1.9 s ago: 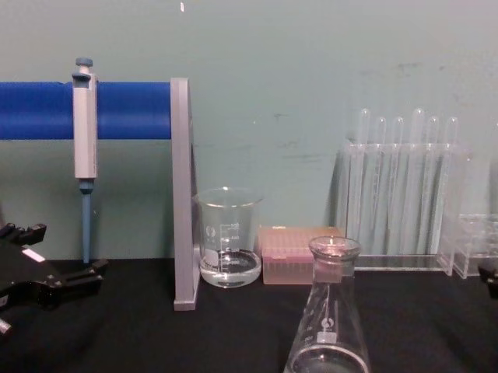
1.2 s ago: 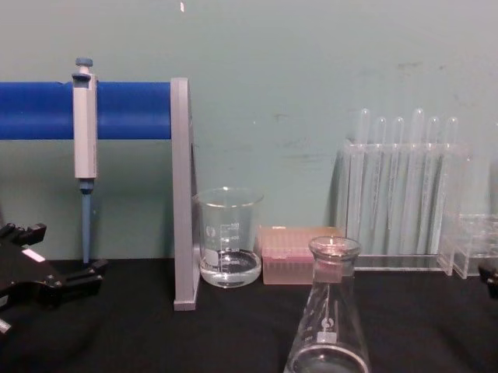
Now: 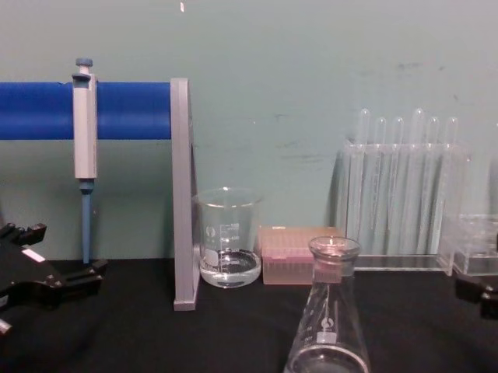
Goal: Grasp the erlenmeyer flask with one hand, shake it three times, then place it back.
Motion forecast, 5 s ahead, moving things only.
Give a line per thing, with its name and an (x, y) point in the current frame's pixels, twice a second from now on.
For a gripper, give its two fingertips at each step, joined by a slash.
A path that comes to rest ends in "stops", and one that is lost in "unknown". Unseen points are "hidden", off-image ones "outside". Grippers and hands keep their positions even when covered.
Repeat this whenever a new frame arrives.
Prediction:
robot's right gripper: (461, 281)/outside (408, 283)/(438, 232) (372, 280)/(402, 239) (344, 283)/(374, 246) (322, 284)/(353, 250) (302, 288)/(334, 255) (301, 289)/(334, 256) (304, 291)/(337, 257) (304, 290)/(337, 256) (304, 290)/(337, 257) (309, 283)/(330, 261)

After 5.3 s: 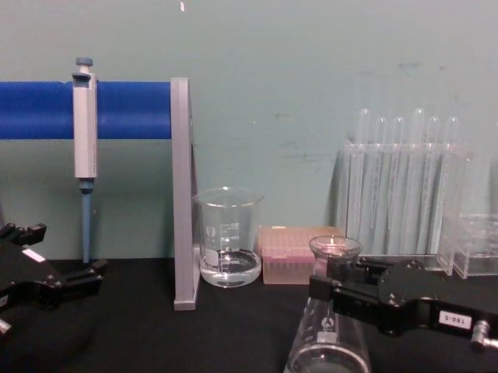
glass erlenmeyer flask: (330, 329) (330, 329) (364, 256) (394, 230) (387, 222) (338, 237) (284, 254) (365, 219) (433, 205) (425, 207) (355, 222)
robot's right gripper: (313, 280)/(327, 264) (313, 280)/(327, 264) (356, 201)/(375, 194) (397, 163)/(423, 160) (385, 167)/(410, 162) (300, 182)/(321, 170) (269, 193)/(288, 179) (358, 162)/(382, 155) (471, 148)/outside (410, 152)/(436, 147) (294, 174)/(317, 163)

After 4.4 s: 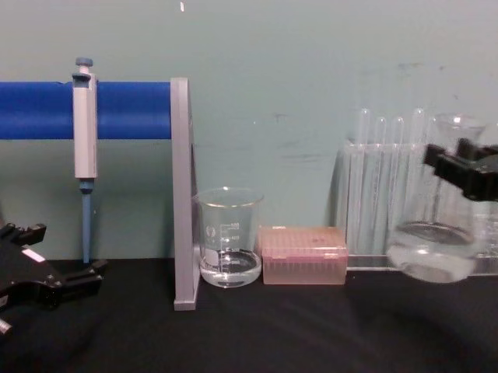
glass erlenmeyer flask: (439, 204) (369, 219) (300, 235) (398, 213) (444, 213) (373, 228) (331, 240) (324, 257) (322, 275) (320, 292) (318, 308)
robot's right gripper: (434, 150)/(461, 145) (312, 169)/(335, 159) (286, 175)/(308, 164) (384, 159)/(409, 152) (452, 161)/(479, 156) (362, 174)/(385, 166) (315, 184)/(336, 174) (306, 191)/(327, 180) (305, 214)/(324, 201) (299, 247)/(316, 232) (294, 267)/(311, 250)

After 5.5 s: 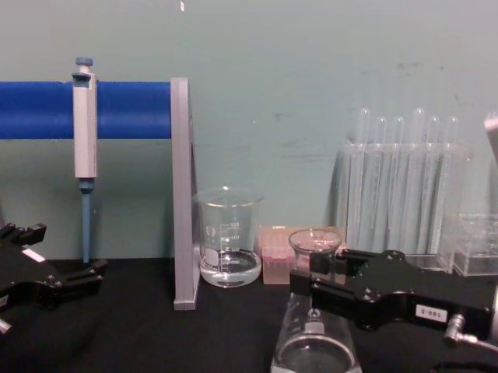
robot's right gripper: (294, 274)/(311, 257) (294, 274)/(311, 258) (296, 275)/(313, 259) (296, 276)/(313, 260) (296, 277)/(313, 261) (296, 277)/(313, 261) (291, 283)/(317, 258) (286, 289)/(324, 253) (286, 288)/(324, 252) (303, 294)/(340, 258) (355, 311)/(391, 276)

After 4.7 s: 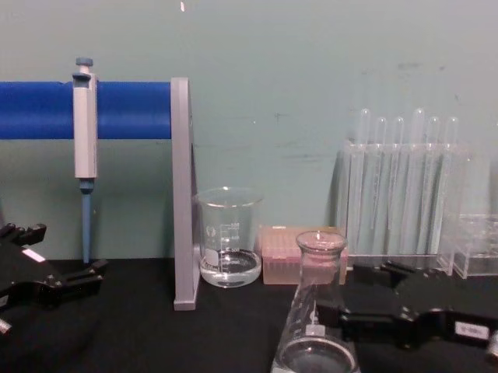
robot's right gripper: (318, 306)/(354, 267) (390, 275)/(436, 252) (413, 236)/(470, 225) (407, 266)/(464, 259) stops

